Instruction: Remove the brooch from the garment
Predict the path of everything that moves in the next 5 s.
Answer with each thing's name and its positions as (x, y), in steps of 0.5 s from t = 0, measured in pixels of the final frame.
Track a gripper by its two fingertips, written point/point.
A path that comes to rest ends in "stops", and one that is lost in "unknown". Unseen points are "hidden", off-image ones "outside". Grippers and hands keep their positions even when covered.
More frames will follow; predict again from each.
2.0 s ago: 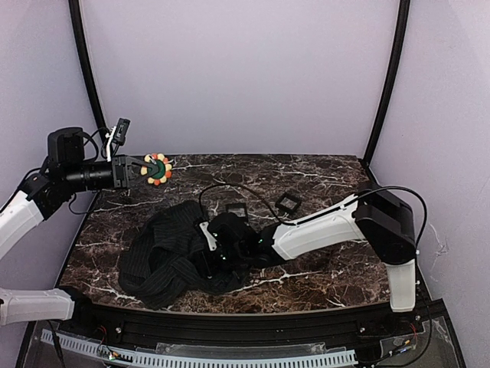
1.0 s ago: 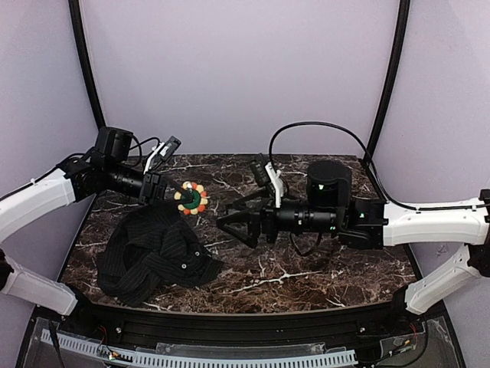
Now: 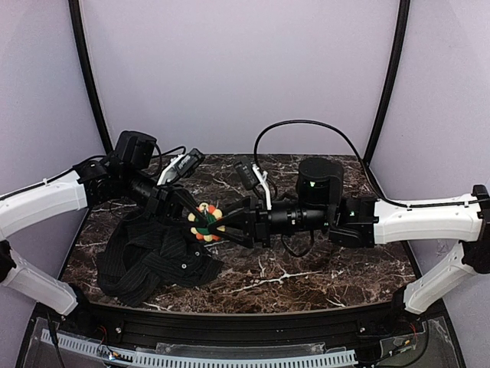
flower-shaped brooch: (207, 222) (207, 224) (206, 227) (204, 231) (202, 236) (202, 241) (202, 244) (204, 243) stops
left gripper: (207, 222)/(205, 225) (207, 223)/(205, 227) (206, 226)/(204, 230) (204, 230)/(202, 234) (203, 235)/(201, 239) (202, 240)/(200, 244) (202, 244)/(200, 247) (204, 242)/(201, 246) stops
right gripper: (209, 225)/(209, 229) (206, 222)/(206, 226) (204, 220)/(204, 224) (202, 223)/(202, 227) (200, 226)/(200, 230) (196, 227)/(196, 231) (193, 229)/(193, 233) (198, 236)/(199, 240) (203, 243)/(204, 247) (204, 240)/(204, 244) (204, 237)/(205, 241)

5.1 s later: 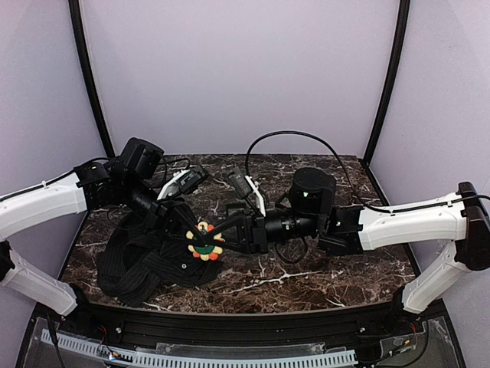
flower-shaped brooch: (205, 241) (203, 242) (201, 247) (199, 249) (198, 251) (198, 251) stops
left gripper: (205, 240)/(203, 244) (203, 242)/(201, 246) (201, 246)/(198, 250) (199, 249)/(197, 253) (198, 250)/(196, 254) (198, 251)/(196, 254) (198, 251)/(196, 255) (198, 251)/(196, 255) stops
right gripper: (204, 237)/(205, 241) (203, 237)/(204, 241) (201, 241)/(201, 245) (199, 243)/(200, 247) (198, 245)/(199, 249) stops

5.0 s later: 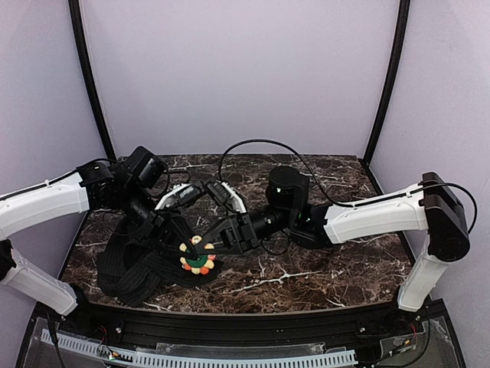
flower-shaped brooch: (197, 255) (199, 256) (204, 255) (206, 240) (205, 233) (204, 233) (204, 231) (205, 229) (207, 226) stops
left gripper: (197, 255)/(194, 258) (200, 255)/(198, 258) (205, 253)/(203, 257) (206, 240)/(204, 243) (206, 233)/(204, 237) (206, 232)/(204, 235) (206, 229)/(204, 232) (206, 226)/(204, 229) (207, 224)/(205, 227) stops
right gripper: (196, 248)/(197, 251) (192, 245)/(193, 249) (189, 240)/(190, 244) (204, 235)/(204, 239) (209, 230)/(209, 234) (207, 227)/(207, 231) (207, 226)/(207, 230) (208, 225)/(208, 229) (206, 226)/(206, 230) (200, 224)/(201, 228) (202, 220)/(202, 223)

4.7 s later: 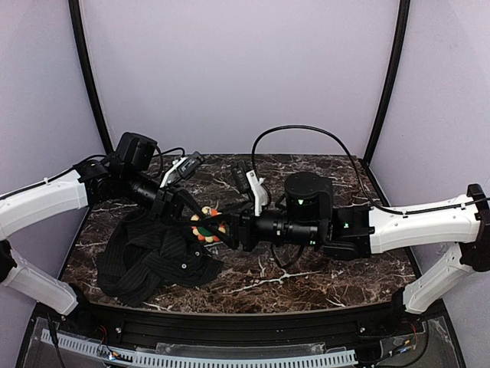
right gripper: (199, 222)/(199, 225) (203, 219)/(203, 222) (205, 219)/(205, 222) (210, 218)/(210, 222) stops

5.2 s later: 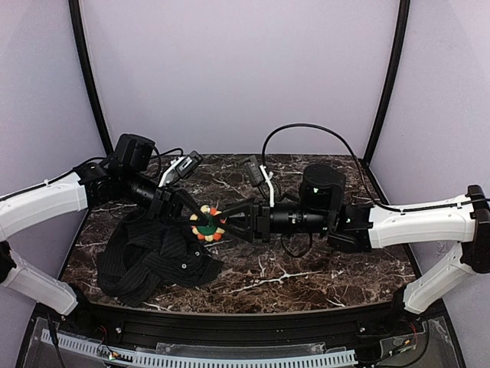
flower-shaped brooch: (207, 223) (207, 223) (207, 224) (206, 226) (204, 230) (203, 234) (203, 238) (202, 241) stops
left gripper: (207, 221)/(206, 225) (207, 221)/(206, 225) (207, 221)/(206, 225) (206, 224)/(205, 227) (204, 227)/(202, 231) (203, 231)/(201, 235) (202, 234)/(200, 238) (201, 238)/(199, 242) stops
right gripper: (213, 218)/(213, 222) (210, 218)/(210, 222) (208, 220)/(208, 224) (207, 222)/(207, 226) (205, 226)/(205, 230) (204, 229)/(204, 233) (203, 232)/(203, 236) (202, 236)/(202, 240) stops

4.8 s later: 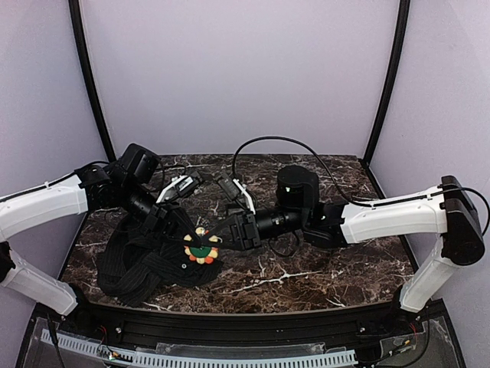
flower-shaped brooch: (201, 245) (205, 244) (207, 236) (205, 220) (202, 206) stops
left gripper: (200, 242)/(198, 246) (204, 240)/(202, 244) (207, 233)/(205, 237) (205, 217)/(204, 221) (203, 203)/(202, 207) stops
right gripper: (201, 240)/(202, 244) (200, 228)/(200, 232) (206, 216)/(206, 220) (207, 214)/(207, 218) (202, 216)/(202, 220) (197, 208)/(197, 212) (194, 201)/(194, 204) (195, 199)/(195, 203) (196, 199)/(196, 203) stops

